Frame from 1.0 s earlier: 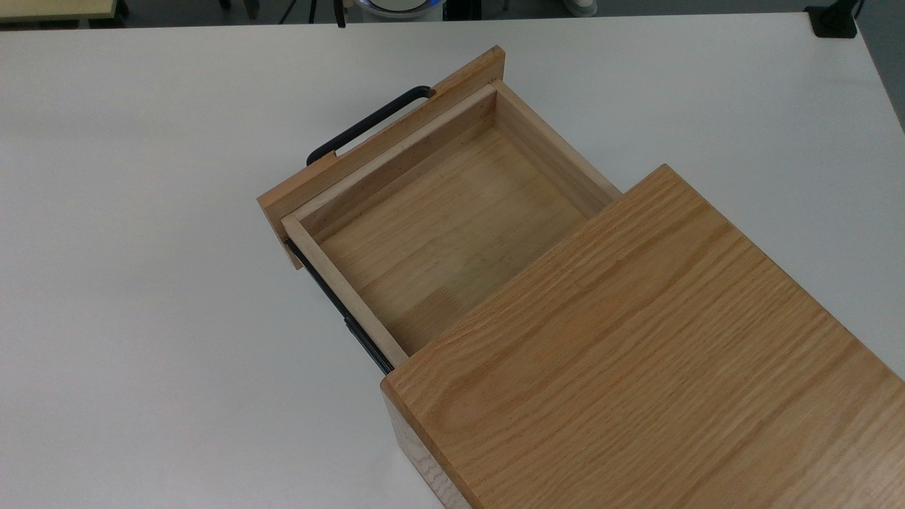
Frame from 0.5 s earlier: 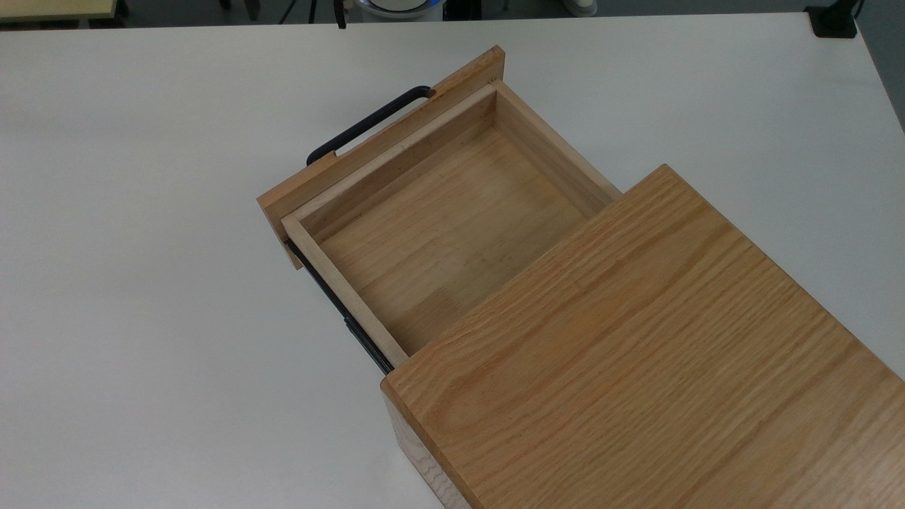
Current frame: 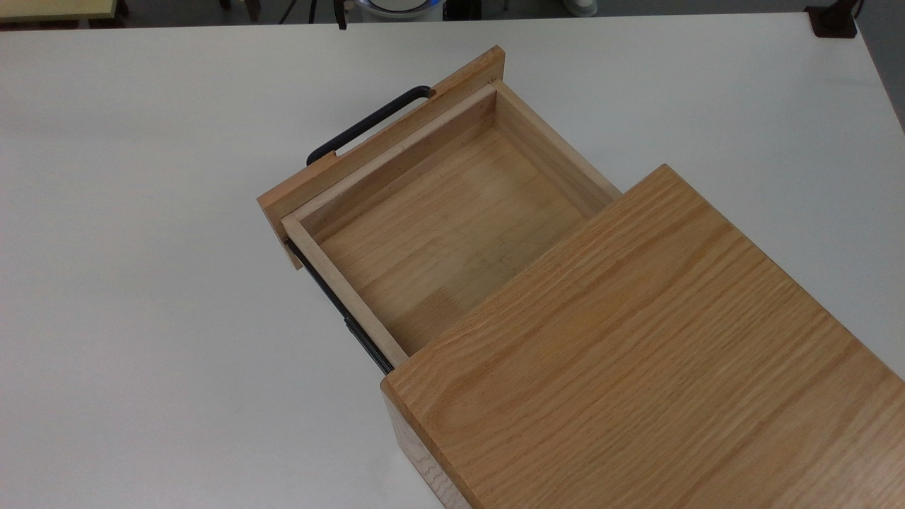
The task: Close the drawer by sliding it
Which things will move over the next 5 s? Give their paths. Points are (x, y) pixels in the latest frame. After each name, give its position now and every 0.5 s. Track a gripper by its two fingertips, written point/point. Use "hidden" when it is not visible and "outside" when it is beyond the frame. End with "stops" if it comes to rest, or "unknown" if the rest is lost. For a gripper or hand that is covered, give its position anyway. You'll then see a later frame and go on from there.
wooden drawer with black handle: (465, 238) (465, 238) (465, 238) (467, 239) (485, 258) (525, 301) (566, 345) (600, 381) (612, 394) stops
gripper: (263, 21)/(342, 29) (264, 34)/(344, 31) (293, 76)/(327, 71) (346, 121)/(353, 119) (364, 157)/(371, 156) (389, 197)/(393, 196) (440, 237)/(446, 236) (477, 267)/(483, 266) (487, 282)/(494, 281) (424, 244)/(434, 243) (329, 122)/(371, 121)

